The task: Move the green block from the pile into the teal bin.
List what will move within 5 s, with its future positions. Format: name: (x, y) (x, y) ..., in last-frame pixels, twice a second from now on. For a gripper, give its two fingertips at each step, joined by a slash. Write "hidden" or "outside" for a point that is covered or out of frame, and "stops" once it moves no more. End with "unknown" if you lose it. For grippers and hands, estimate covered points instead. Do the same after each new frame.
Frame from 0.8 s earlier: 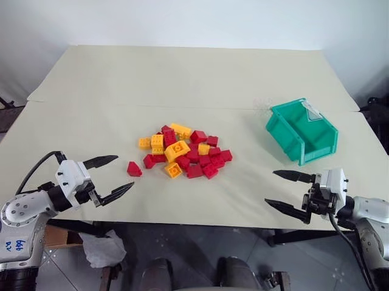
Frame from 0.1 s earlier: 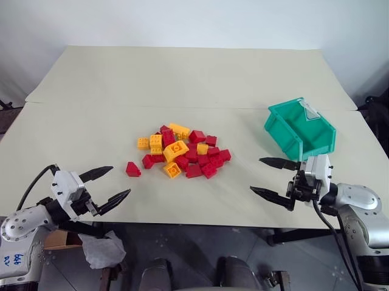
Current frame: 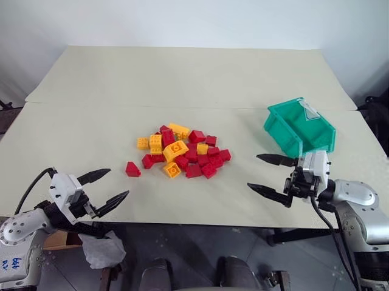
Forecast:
green block: (173, 140) (174, 140) (172, 139) (170, 141) (169, 141) (167, 142) (169, 141) (171, 141) (171, 141) (172, 140) (178, 127)
long red block: (168, 138) (170, 138) (167, 137) (158, 122) (156, 122) (155, 122) (156, 122) (161, 120) (166, 117) (172, 115) hidden
long yellow block: (176, 150) (177, 150) (174, 150) (171, 153) (176, 159) (178, 161) (179, 161) (181, 161) (181, 161) (182, 161) (185, 161)
square yellow block: (172, 170) (173, 170) (171, 169) (171, 169) (175, 176) (175, 178) (176, 178) (178, 177) (178, 177) (179, 177) (181, 177)
small red block: (148, 161) (149, 161) (146, 161) (146, 161) (150, 166) (151, 169) (152, 168) (153, 168) (154, 168) (154, 167) (157, 167)
stepped yellow block: (156, 144) (157, 144) (154, 144) (152, 138) (148, 135) (146, 134) (147, 134) hidden hidden hidden hidden
left gripper: (111, 169)/(129, 191) (92, 189)/(99, 195) (173, 172)/(173, 174) (173, 131)/(173, 133) (171, 153)/(171, 156) (148, 153)/(151, 158) (122, 151)/(133, 166) (127, 149)/(140, 166) (149, 141)/(158, 154) (171, 134)/(177, 142) (174, 119)/(180, 130)
right gripper: (256, 156)/(247, 184) (247, 152)/(239, 181) (260, 156)/(250, 182) (264, 156)/(252, 182) (263, 156)/(250, 183) (264, 159)/(251, 185) (268, 158)/(253, 184) (269, 156)/(253, 182) stops

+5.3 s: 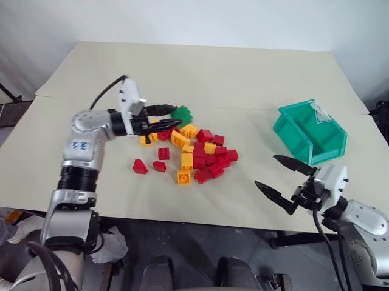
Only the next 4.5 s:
green block: (182, 116) (248, 160) (260, 177) (259, 176) (258, 175) (258, 173) (269, 154) (294, 126) (305, 120) (298, 131)
long red block: hidden (174, 114) (173, 114) (173, 114) (171, 115) (170, 114) (171, 113) (169, 113) (166, 113) (165, 113)
long yellow block: (187, 161) hidden hidden hidden (181, 161) (180, 161) (181, 160) (180, 160) (177, 161) (177, 161)
square yellow block: (184, 177) (181, 178) (180, 177) (179, 177) (178, 177) (177, 176) (178, 176) (177, 177) (175, 177) (174, 177)
small red block: (159, 166) (156, 167) (155, 167) (155, 167) (154, 167) (153, 167) (154, 167) (153, 167) (150, 168) (149, 168)
square red block: (163, 153) (160, 154) (160, 154) (159, 154) (158, 154) (156, 154) (158, 154) (156, 154) (153, 154) (153, 155)
stepped yellow block: (152, 130) (148, 130) (147, 130) (147, 131) (146, 131) (144, 131) (146, 130) (143, 130) (139, 131) (139, 131)
left gripper: (177, 107)/(182, 121) (248, 151)/(248, 164) (235, 156)/(236, 178) (193, 155)/(195, 181) (161, 157)/(164, 187) (164, 162)/(169, 191) (165, 148)/(174, 175) (166, 136)/(179, 160) (166, 134)/(181, 157) (142, 149)/(157, 172)
right gripper: (273, 156)/(254, 181) (303, 170)/(279, 191) (311, 175)/(286, 195) (308, 174)/(288, 196) (295, 168)/(280, 191) (265, 161)/(256, 179) (273, 149)/(262, 161) (299, 122)/(285, 131) (314, 106)/(295, 115) (290, 133)/(276, 155)

